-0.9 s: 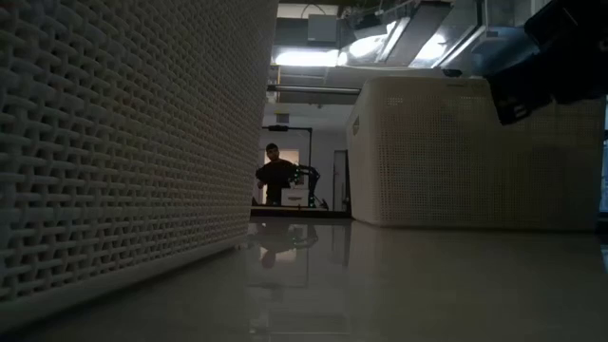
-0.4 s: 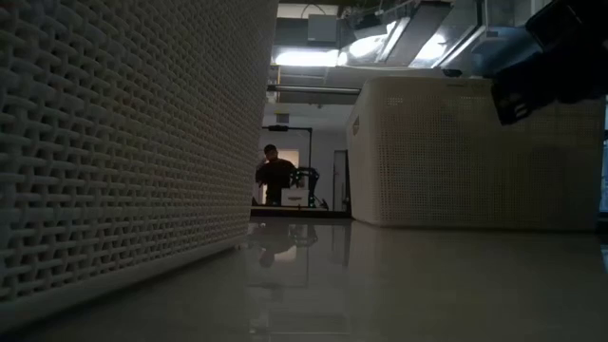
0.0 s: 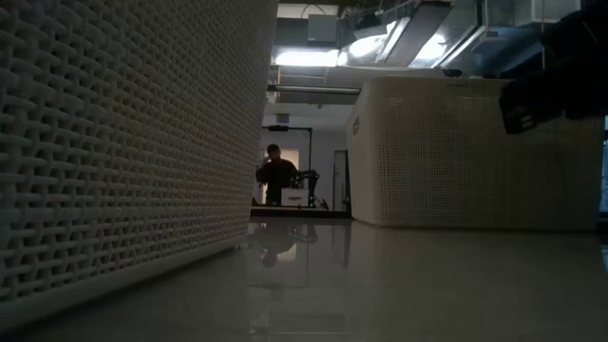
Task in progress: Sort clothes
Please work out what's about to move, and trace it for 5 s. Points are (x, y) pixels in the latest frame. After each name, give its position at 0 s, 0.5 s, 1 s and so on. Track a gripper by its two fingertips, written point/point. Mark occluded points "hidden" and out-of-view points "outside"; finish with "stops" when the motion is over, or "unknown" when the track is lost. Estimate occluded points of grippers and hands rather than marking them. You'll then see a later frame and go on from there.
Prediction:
black robot gripper: (508, 133)/(500, 98) (514, 123)/(509, 90) stops

